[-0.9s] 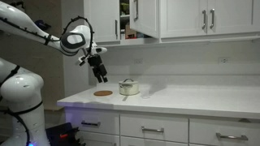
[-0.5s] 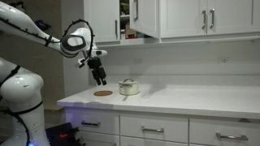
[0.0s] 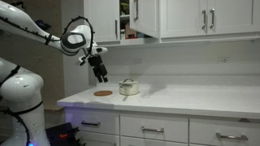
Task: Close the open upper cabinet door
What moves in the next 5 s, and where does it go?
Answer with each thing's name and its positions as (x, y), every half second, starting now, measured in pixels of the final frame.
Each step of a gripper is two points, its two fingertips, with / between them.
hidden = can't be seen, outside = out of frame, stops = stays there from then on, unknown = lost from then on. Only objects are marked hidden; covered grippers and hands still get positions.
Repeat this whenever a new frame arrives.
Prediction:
gripper: (107, 82)/(102, 82) (114, 70)/(109, 72) (121, 58)/(117, 60) (128, 49)/(126, 52) (134, 42)/(131, 45) (144, 36)/(140, 41) (152, 22)/(146, 30) (152, 9)/(145, 20) (151, 7)/(146, 14) (148, 10)/(147, 11) (145, 12)/(144, 13)

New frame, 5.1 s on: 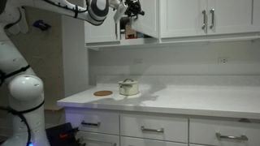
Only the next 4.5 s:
white cabinet door with metal handle: (145, 17) (145, 17) (142, 17) (141, 19) stops
gripper: (144, 13)/(144, 13) (141, 12)/(141, 12) (136, 21)/(136, 21) (128, 30)/(128, 30) (127, 35)/(127, 35) (128, 33)/(126, 35) (132, 34)/(126, 38) (133, 37)/(126, 43) (126, 38)/(120, 44) (125, 40)/(119, 46)

